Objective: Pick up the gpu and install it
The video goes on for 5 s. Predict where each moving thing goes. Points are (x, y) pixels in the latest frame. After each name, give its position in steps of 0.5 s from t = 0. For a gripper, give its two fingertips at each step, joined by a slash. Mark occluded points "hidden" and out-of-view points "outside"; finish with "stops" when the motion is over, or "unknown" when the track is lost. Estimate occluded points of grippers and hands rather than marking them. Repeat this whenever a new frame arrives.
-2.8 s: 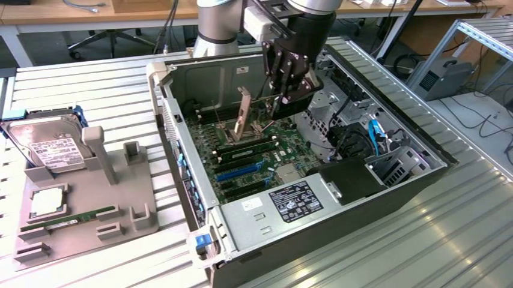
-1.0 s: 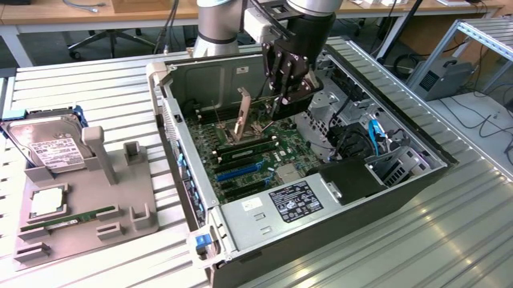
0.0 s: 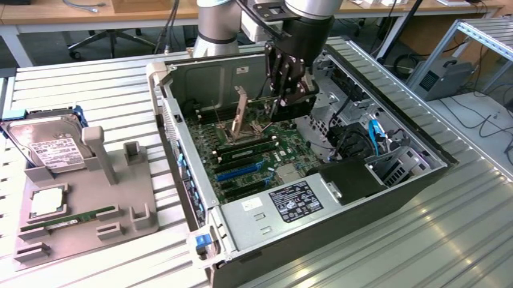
graphics card: (277, 110) (276, 112) (276, 112) (274, 113) (273, 114) (272, 115) (271, 117) (270, 118) (268, 119) (265, 121) (263, 122)
gripper: (274, 104)/(279, 111) (274, 105)/(278, 112) (274, 106)/(278, 113) (273, 107)/(277, 114) (273, 108)/(277, 115) (271, 110)/(275, 116) (270, 111)/(274, 118) (268, 112)/(272, 119) (266, 114)/(270, 120) (263, 115)/(267, 122) (261, 116)/(265, 123)

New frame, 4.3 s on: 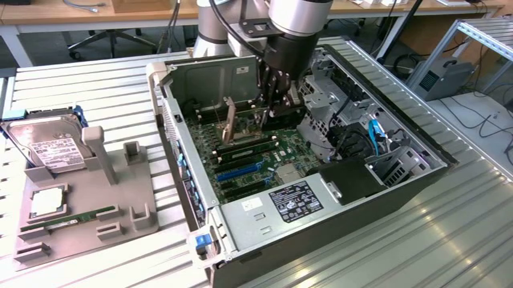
graphics card: (266, 120) (264, 122) (262, 123) (261, 125) (259, 127) (258, 130) (257, 134) (257, 138) (255, 141) (252, 143) (249, 146)
gripper: (265, 114)/(268, 121) (262, 116)/(266, 123) (261, 117)/(265, 124) (260, 119)/(264, 126) (259, 121)/(262, 128) (257, 125)/(260, 132) (257, 129)/(260, 136) (256, 132)/(260, 139) (253, 135)/(257, 142) (249, 137)/(253, 145) (246, 140)/(250, 147)

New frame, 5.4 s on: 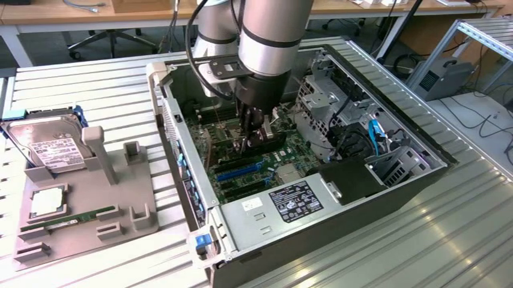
graphics card: (247, 148) (245, 150) (244, 152) (243, 153) (242, 155) (242, 157) stops
gripper: (245, 142)/(248, 149) (243, 144)/(246, 151) (241, 146)/(244, 154) (240, 148)/(243, 155) (239, 150)/(243, 157) (239, 152)/(242, 159) stops

